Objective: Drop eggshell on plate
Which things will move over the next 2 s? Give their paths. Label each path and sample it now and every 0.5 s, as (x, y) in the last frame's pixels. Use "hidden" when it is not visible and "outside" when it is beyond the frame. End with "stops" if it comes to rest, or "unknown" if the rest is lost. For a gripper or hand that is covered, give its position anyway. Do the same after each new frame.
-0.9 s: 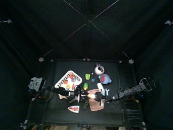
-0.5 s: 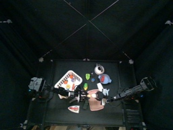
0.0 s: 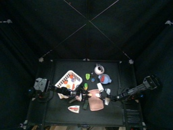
brown eggshell half: (90, 95) (90, 94) (89, 94) (91, 97) (94, 102)

